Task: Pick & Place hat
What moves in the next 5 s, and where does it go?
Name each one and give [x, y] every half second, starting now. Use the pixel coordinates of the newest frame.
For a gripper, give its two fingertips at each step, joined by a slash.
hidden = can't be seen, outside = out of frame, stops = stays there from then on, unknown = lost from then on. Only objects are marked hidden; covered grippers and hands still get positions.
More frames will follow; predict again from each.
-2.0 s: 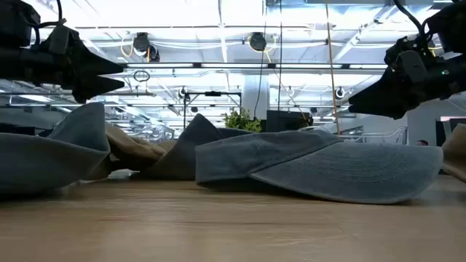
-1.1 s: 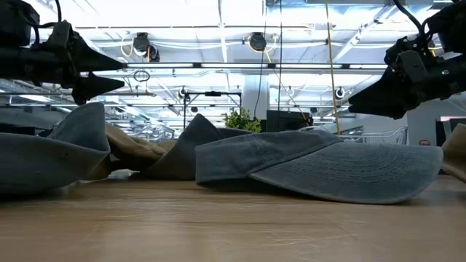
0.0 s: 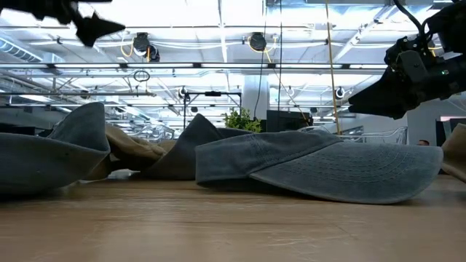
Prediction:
robot's left gripper: [130, 28]/[117, 0] [162, 22]/outside outside outside outside [104, 1]/outside [121, 45]/[111, 24] [137, 89]/[127, 88] [115, 123]/[97, 139] [113, 130]/[95, 149] [118, 130]/[104, 149]

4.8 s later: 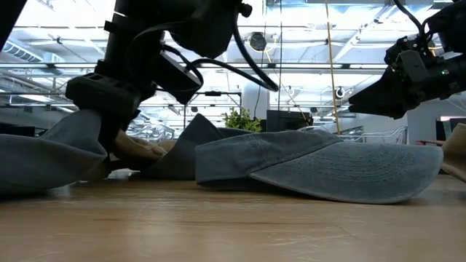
tan baseball cap: [125, 151] [125, 151] [124, 138] [137, 103] [122, 78] [108, 52] [116, 52] [126, 52] [182, 33] [222, 13] [237, 4]
robot's left gripper: [119, 130]/[104, 150] [114, 134]/[106, 144] [98, 114]/[97, 114] [115, 58]/[115, 58] [116, 23]/[116, 23] [109, 17]/[109, 16] [115, 13]/[115, 12] [128, 17]/[128, 17] [172, 3]/[172, 2] outside outside
robot's right gripper: [352, 107]/[353, 114] [352, 107]/[353, 114] [352, 107]/[353, 114] [352, 107]/[353, 114] [352, 107]/[353, 114] [352, 107]/[353, 114] [344, 70]/[345, 84] [339, 46]/[341, 66] [326, 2]/[328, 24] outside outside

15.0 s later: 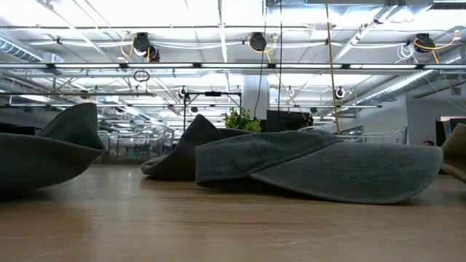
tan baseball cap: hidden hidden hidden hidden [349, 14] [352, 31] [355, 47] [364, 90] [370, 116] [371, 117] [374, 119]
robot's right gripper: outside outside outside outside outside outside [343, 13]/[344, 13] [345, 64]/[345, 63] [353, 78]/[353, 78] [352, 84]/[353, 84] [354, 87]/[354, 87]

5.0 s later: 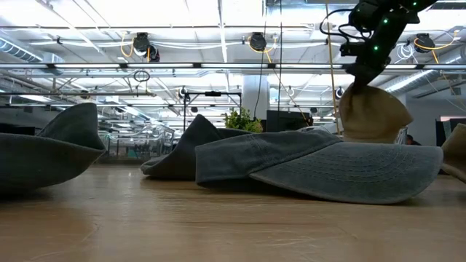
robot's left gripper: outside outside outside outside outside outside outside outside outside outside [122, 19]/outside
robot's right gripper: [354, 87]/[354, 87] [354, 85]/[355, 85] [358, 89]/[359, 88] [360, 91]/[362, 90] [349, 80]/[359, 75] [325, 34]/[337, 35] outside/[312, 1] outside outside outside outside

